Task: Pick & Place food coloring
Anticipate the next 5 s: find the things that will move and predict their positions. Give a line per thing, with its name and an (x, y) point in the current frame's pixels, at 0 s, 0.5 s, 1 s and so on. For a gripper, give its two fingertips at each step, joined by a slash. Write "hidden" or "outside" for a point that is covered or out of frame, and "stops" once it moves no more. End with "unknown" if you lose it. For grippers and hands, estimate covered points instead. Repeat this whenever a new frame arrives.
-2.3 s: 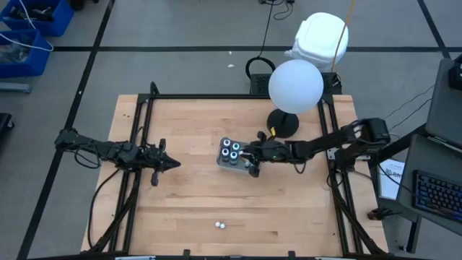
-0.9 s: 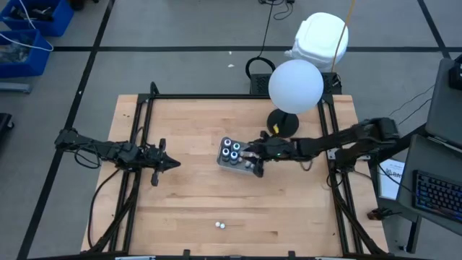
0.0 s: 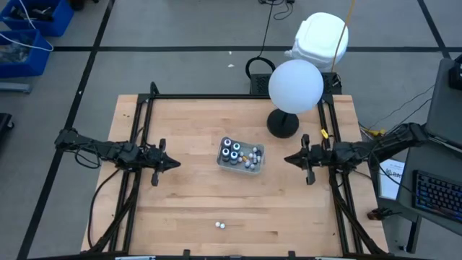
red-capped food coloring bottle: (218, 224) (218, 224) (218, 224) (218, 224) (218, 224) hidden hidden hidden (213, 216) (183, 177) (177, 171)
robot's left gripper: (181, 165)/(181, 165) (181, 165)/(181, 165) (182, 167)/(182, 167) (195, 191)/(194, 192) (218, 219)/(217, 224) (221, 220)/(217, 231) (221, 218)/(218, 228) (220, 221)/(219, 225) (214, 205)/(214, 208) (187, 176)/(187, 179) (180, 169)/(180, 172)

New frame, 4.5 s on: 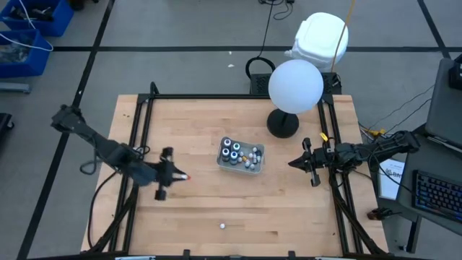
red-capped food coloring bottle: (183, 177) (177, 171) (201, 168) hidden hidden hidden hidden hidden (250, 155) stops
robot's left gripper: (187, 176)/(187, 179) (180, 169)/(180, 172) (199, 165)/(200, 168) (250, 151)/(250, 154) (259, 145)/(259, 148) (261, 146)/(261, 148) (260, 149)/(260, 152) (261, 144)/(262, 152) (240, 141)/(239, 149) (206, 152)/(206, 152) (186, 159)/(186, 159)

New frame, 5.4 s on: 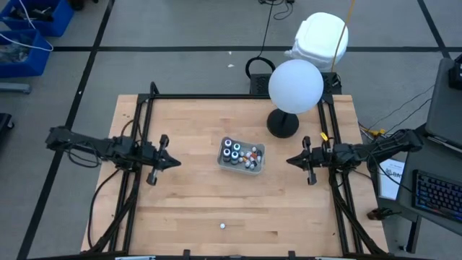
robot's right gripper: (287, 161)/(287, 161) (286, 161)/(286, 161) (283, 159)/(283, 159) (255, 181)/(255, 181) (233, 212)/(233, 212) (222, 230)/(222, 230) (220, 233)/(219, 228) (219, 233)/(217, 221) (220, 230)/(219, 219) (221, 230)/(220, 222) (221, 230)/(220, 227)

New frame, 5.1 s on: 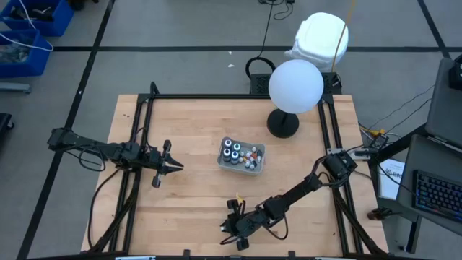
green-capped food coloring bottle: (223, 227) (233, 217) (242, 206) (261, 188) (279, 172) (279, 164) (275, 159) (263, 152) (250, 145) stops
robot's right gripper: (221, 230)/(221, 227) (223, 227)/(222, 225) (236, 211)/(235, 208) (262, 187)/(262, 184) (281, 169)/(281, 166) (283, 168)/(283, 165) (277, 157)/(277, 155) (253, 157)/(253, 155) (246, 145)/(247, 143) (244, 143)/(245, 141) (243, 146)/(243, 144)

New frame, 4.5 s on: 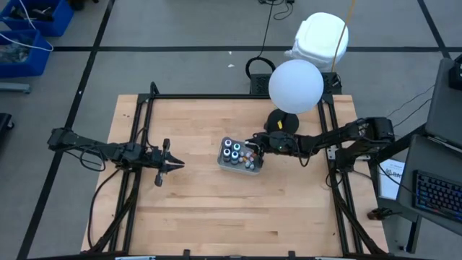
robot's left gripper: (185, 164)/(185, 167) (185, 164)/(185, 166) (185, 162)/(185, 165) (185, 162)/(185, 165) (185, 162)/(185, 165) (187, 163)/(187, 165) (192, 159)/(192, 159) (201, 155)/(201, 155) (216, 149)/(216, 149) (221, 155)/(221, 155) (220, 161)/(220, 161)
robot's right gripper: (244, 143)/(245, 141) (243, 146)/(243, 144) (243, 146)/(243, 144) (245, 145)/(246, 143) (244, 147)/(246, 143) (247, 144)/(248, 141) (256, 170)/(256, 170) (268, 181)/(268, 181) (273, 163)/(273, 163) (272, 155)/(272, 155) (265, 150)/(265, 150)

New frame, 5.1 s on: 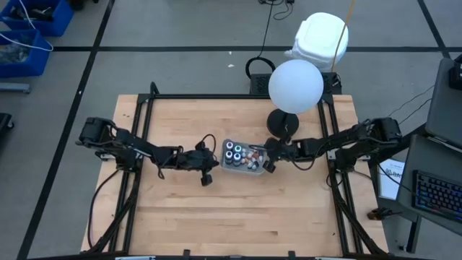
robot's left gripper: (221, 163)/(221, 163) (222, 166)/(222, 166) (224, 168)/(224, 168) (220, 166)/(220, 166) (197, 163)/(197, 163) (173, 159)/(173, 159) (179, 167)/(179, 167) (176, 160)/(176, 160) (178, 157)/(178, 157) (180, 160)/(180, 160) (181, 161)/(181, 161)
robot's right gripper: (264, 150)/(264, 150) (263, 149)/(263, 149) (264, 149)/(264, 149) (267, 154)/(267, 154) (285, 154)/(285, 154) (296, 156)/(296, 156) (302, 160)/(302, 160) (300, 158)/(300, 158) (293, 156)/(293, 155) (290, 157)/(290, 157) (289, 158)/(289, 158)

